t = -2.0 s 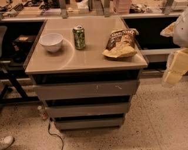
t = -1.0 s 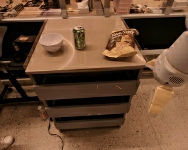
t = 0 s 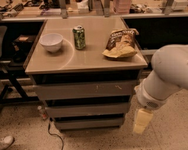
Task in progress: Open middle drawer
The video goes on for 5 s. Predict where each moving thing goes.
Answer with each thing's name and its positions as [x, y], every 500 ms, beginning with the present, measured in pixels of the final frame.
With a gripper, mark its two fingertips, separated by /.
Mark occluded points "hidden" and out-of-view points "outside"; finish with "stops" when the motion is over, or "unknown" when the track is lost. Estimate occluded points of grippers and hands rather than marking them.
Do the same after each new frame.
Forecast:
robot gripper: [137, 133]/[135, 89] [123, 137]/[125, 98] [115, 138]/[120, 102] [111, 137]/[117, 104] [108, 135]/[114, 105] [105, 133]/[113, 106] [105, 134]/[113, 108] [102, 131]/[111, 106] [101, 127]/[110, 103] [100, 125]/[109, 102] [99, 124]/[107, 101]

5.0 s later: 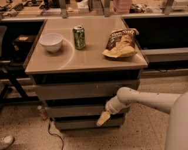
gray drawer: [88, 105] [88, 106] [88, 108] [88, 110] [88, 112] [89, 114] [89, 116] [89, 116] [89, 116] [89, 117] [89, 119]
robot gripper: [99, 124]/[107, 101] [98, 126]/[106, 103] [99, 129]/[107, 105] [100, 131]/[109, 108] [101, 135]/[110, 111] [102, 138]/[111, 113] [102, 138]/[111, 113] [101, 135]/[110, 110] [103, 136]/[112, 111] [108, 140]/[117, 116] [114, 144]/[123, 120]

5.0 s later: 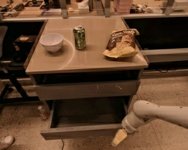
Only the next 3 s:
robot gripper: [114, 144]/[123, 120] [120, 148]/[130, 123] [125, 149]/[136, 128] [120, 149]/[130, 125] [112, 146]/[122, 120] [111, 146]/[120, 121] [112, 149]/[122, 125]

